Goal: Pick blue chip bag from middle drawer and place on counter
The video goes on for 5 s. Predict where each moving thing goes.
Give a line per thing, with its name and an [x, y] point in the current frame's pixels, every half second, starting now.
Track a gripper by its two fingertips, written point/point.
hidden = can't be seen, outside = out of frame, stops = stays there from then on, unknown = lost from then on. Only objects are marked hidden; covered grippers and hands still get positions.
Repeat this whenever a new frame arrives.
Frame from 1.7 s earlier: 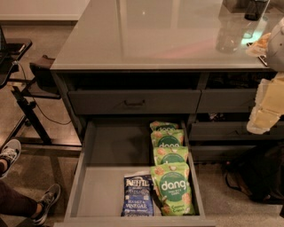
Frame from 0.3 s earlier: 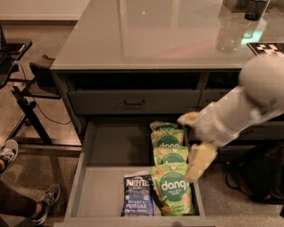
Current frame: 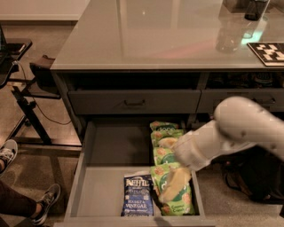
robot gripper: [163, 200]/[159, 143] [137, 220]/[134, 168] [118, 225]/[119, 176] [108, 225]/[112, 175] [111, 223]/[116, 172] [121, 208]/[126, 161] [126, 200]/[131, 155] [130, 197]/[136, 154] [137, 197]/[142, 157] [138, 200]/[143, 161] [142, 204]/[149, 167]

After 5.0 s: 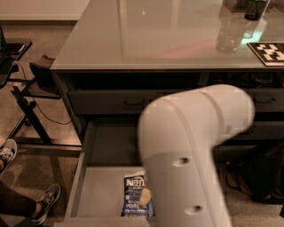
blue chip bag: [138, 195] [136, 196] [135, 197] [135, 197] [134, 198] [134, 198] [134, 198] [134, 193] [141, 180] [145, 170] [138, 162]
robot gripper: [142, 204]/[149, 167] [142, 208]/[149, 171] [142, 209]/[149, 172] [142, 209]/[148, 173] [142, 208]/[148, 174] [142, 207]/[147, 176] [142, 206]/[146, 183] [141, 199]/[145, 186] [148, 187]/[151, 177] [153, 178]/[156, 169] [146, 171]/[149, 162]

